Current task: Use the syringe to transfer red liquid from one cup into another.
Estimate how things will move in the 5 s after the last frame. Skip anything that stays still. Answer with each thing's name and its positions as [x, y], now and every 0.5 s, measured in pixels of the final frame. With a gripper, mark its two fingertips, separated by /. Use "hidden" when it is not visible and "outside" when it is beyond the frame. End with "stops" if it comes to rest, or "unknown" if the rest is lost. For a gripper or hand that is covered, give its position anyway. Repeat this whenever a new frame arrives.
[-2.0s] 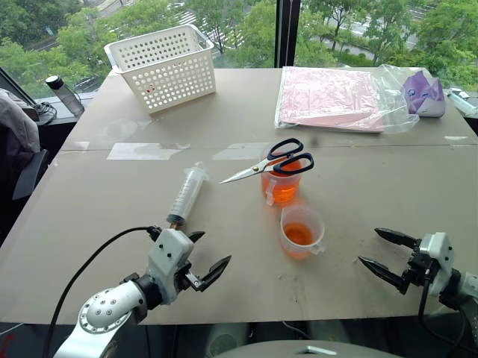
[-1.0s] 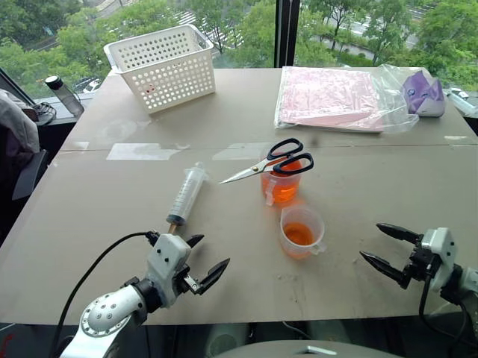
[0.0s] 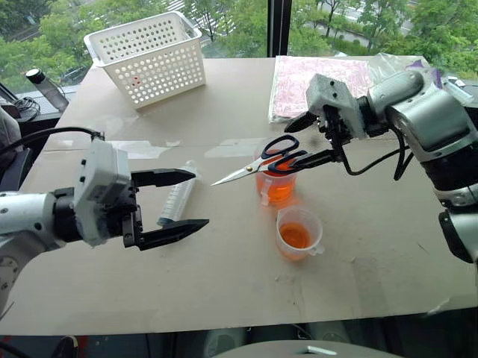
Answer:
blue-handled scissors: [267, 161] [266, 159] [262, 151] [263, 152] [265, 153] [278, 158] [351, 163] [378, 174] [387, 182] stops
left gripper: [196, 175]/[209, 221] [195, 175]/[209, 222] [196, 170]/[211, 217] [194, 165]/[209, 211] [194, 164]/[210, 208] [198, 156]/[216, 201] [228, 137]/[246, 182] [205, 132]/[229, 163] [164, 154]/[198, 165] [159, 167]/[190, 181] [176, 167]/[200, 181]
right gripper: [285, 131]/[288, 166] [285, 131]/[293, 165] [283, 137]/[289, 157] [283, 137]/[288, 156] [281, 148]/[286, 164] [295, 152]/[297, 164] [367, 157]/[364, 170] [377, 143]/[369, 167] [332, 119]/[341, 164] [338, 123]/[343, 172] [332, 128]/[341, 178]

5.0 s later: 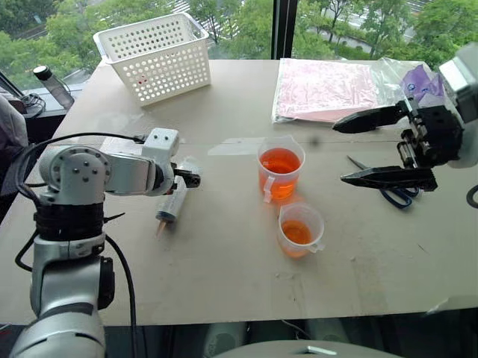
clear plastic syringe: [177, 192] [174, 182] [171, 169] [216, 143] [262, 117] [290, 120] [290, 131] [290, 129] [284, 120] stops
left gripper: [176, 167]/[200, 181] [176, 159]/[195, 171] [171, 147]/[187, 157] [216, 121]/[234, 132] [260, 95]/[282, 107] [288, 99]/[310, 112] [289, 111]/[310, 125] [288, 110]/[309, 124] [282, 104]/[303, 116] stops
right gripper: [332, 128]/[341, 178] [333, 130]/[340, 180] [334, 132]/[340, 183] [335, 93]/[330, 132] [336, 55]/[319, 81] [310, 49]/[292, 69] [290, 80]/[283, 91] [288, 80]/[286, 86] [283, 68]/[280, 73] [285, 61]/[281, 67] [299, 50]/[290, 59]

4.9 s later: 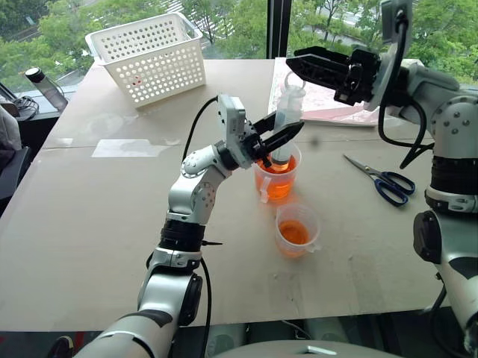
clear plastic syringe: [287, 123] [284, 94] [281, 77] [290, 66] [316, 137] [321, 161] [324, 172] [326, 179] [326, 185] [328, 161] [295, 88]
left gripper: [284, 110]/[305, 122] [280, 79]/[304, 92] [275, 58]/[302, 72] [282, 49]/[314, 61] [311, 127]/[338, 146] [317, 149]/[342, 173] [321, 158]/[344, 183] [324, 163]/[346, 189] [327, 166]/[348, 191] [325, 142]/[351, 165] [287, 61]/[319, 69]
right gripper: [294, 52]/[285, 61] [320, 42]/[308, 51] [331, 87]/[317, 101] [342, 133]/[330, 155] [386, 101]/[368, 120] [371, 98]/[371, 122] [347, 119]/[341, 147] [341, 140]/[338, 145] [340, 150]/[337, 156] [349, 137]/[348, 152] [361, 129]/[360, 142]

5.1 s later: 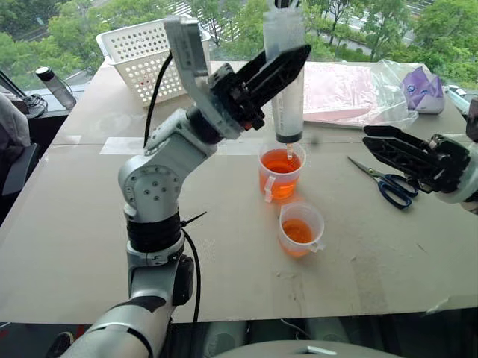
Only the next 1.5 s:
clear plastic syringe: [286, 71] [212, 147] [196, 185] [203, 188]
left gripper: [278, 42]/[311, 46] [210, 128]/[232, 133] [192, 153]/[215, 162] [193, 135]/[223, 151]
right gripper: [364, 128]/[362, 139] [356, 173]/[349, 192] [362, 193]/[348, 213] [369, 197]/[350, 219]

